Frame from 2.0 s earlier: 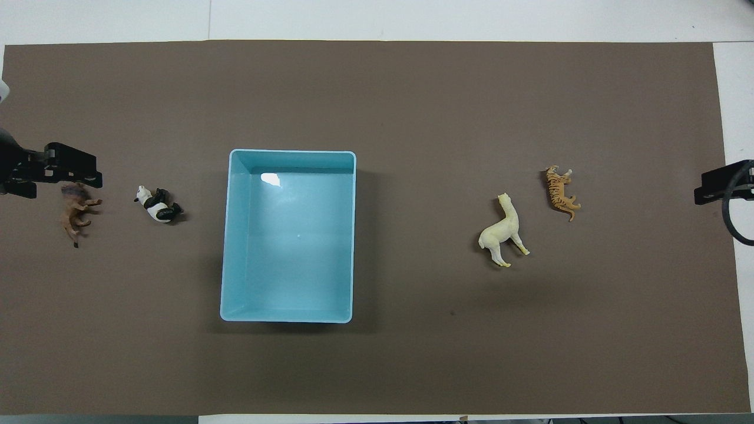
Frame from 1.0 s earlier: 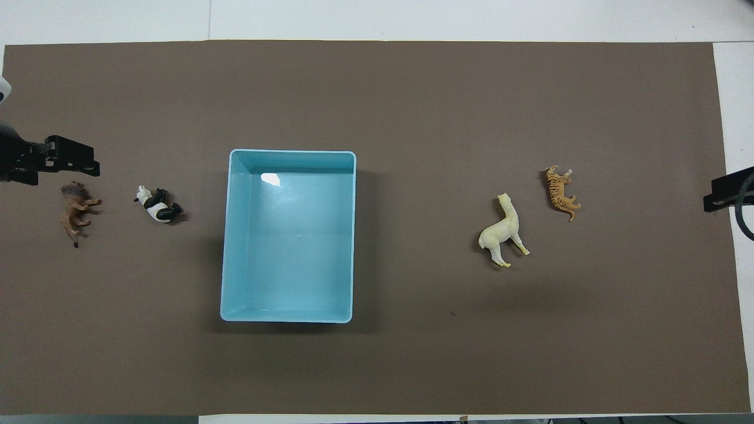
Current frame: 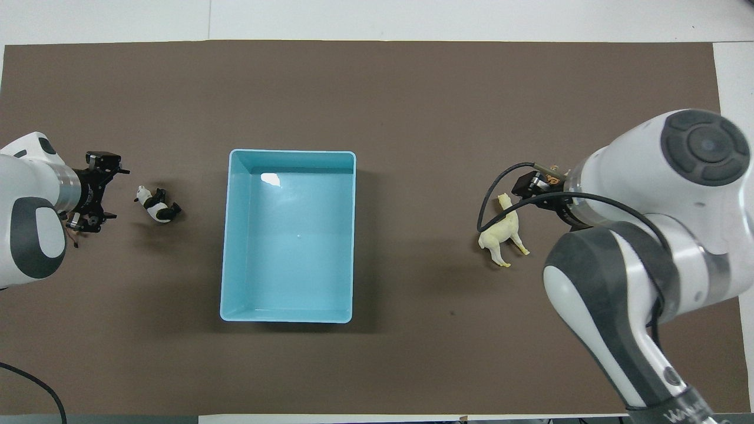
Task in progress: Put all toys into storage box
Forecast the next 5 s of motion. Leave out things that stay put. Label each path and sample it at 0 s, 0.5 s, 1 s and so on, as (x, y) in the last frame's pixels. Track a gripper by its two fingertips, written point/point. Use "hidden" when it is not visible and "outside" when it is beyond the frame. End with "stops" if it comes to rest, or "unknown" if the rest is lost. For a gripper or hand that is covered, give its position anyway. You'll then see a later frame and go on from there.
black and white toy panda: (158, 205) (158, 205) (162, 203) (155, 175) (260, 200) (269, 228) (286, 221) (287, 220) (287, 220) hidden hidden
cream toy llama: (503, 232) (503, 232) (503, 232) (501, 232) (497, 232) (496, 231) (495, 228) (490, 220) (446, 210) (340, 211) (302, 214)
robot's left gripper: (122, 171)/(110, 212) (141, 172)/(134, 212) (149, 184)/(145, 200) (125, 154)/(120, 172) (250, 173)/(240, 189) (229, 158)/(199, 197) (140, 131)/(108, 172) (59, 148)/(12, 168) (79, 168)/(34, 174) (82, 181)/(39, 185) (85, 185)/(58, 188)
robot's right gripper: (571, 226)/(524, 201) (524, 232)/(488, 206) (522, 235)/(490, 209) (517, 239)/(488, 211) (506, 243)/(477, 215) (499, 243)/(477, 216) (490, 239)/(477, 221) (491, 238)/(478, 220) (454, 209)/(438, 190) (311, 222)/(290, 205) (303, 241)/(276, 217)

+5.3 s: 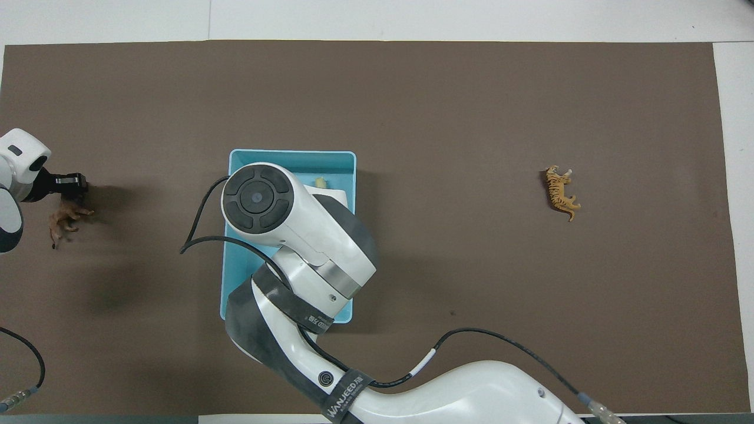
brown toy lion: (70, 213) (82, 206) (146, 192) (231, 212) (269, 227) (269, 227) (269, 227) (269, 227) (269, 227) hidden hidden
orange toy tiger: (562, 193) (562, 193) hidden hidden (562, 193) (563, 192) (562, 185) (502, 177) (416, 177) hidden hidden
robot's left gripper: (82, 185)/(63, 187) (91, 177)/(73, 180) (151, 154)/(134, 165) (268, 180)/(252, 194) (251, 174)/(212, 204) (110, 183)/(51, 201) (98, 195)/(36, 207) (91, 200)/(29, 206) (85, 195)/(22, 200) stops
robot's right gripper: (315, 241)/(281, 208) (433, 193)/(382, 174) (527, 169)/(478, 176) (591, 167)/(548, 179) (590, 179)/(549, 192) (580, 181)/(543, 193) (569, 182)/(555, 186) (528, 163)/(512, 165) (371, 183)/(353, 181) (285, 242)/(267, 239) (318, 217)/(270, 205)

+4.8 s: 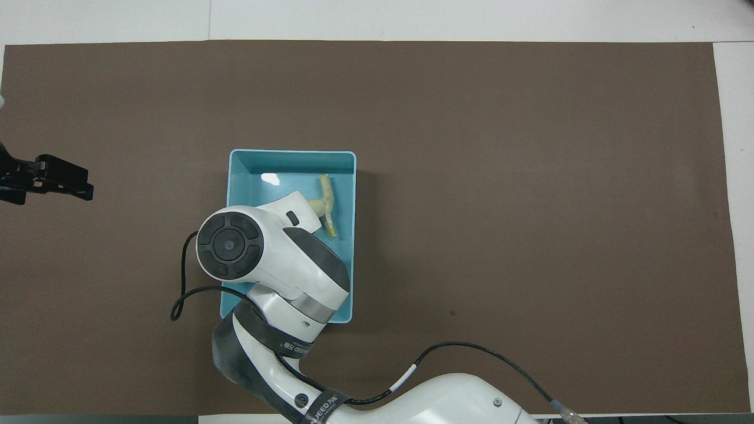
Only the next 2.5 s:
robot's right gripper: (296, 242)/(258, 235) (405, 154)/(351, 144) (606, 88)/(543, 84) (723, 160)/(655, 155) (737, 183)/(671, 175) unknown

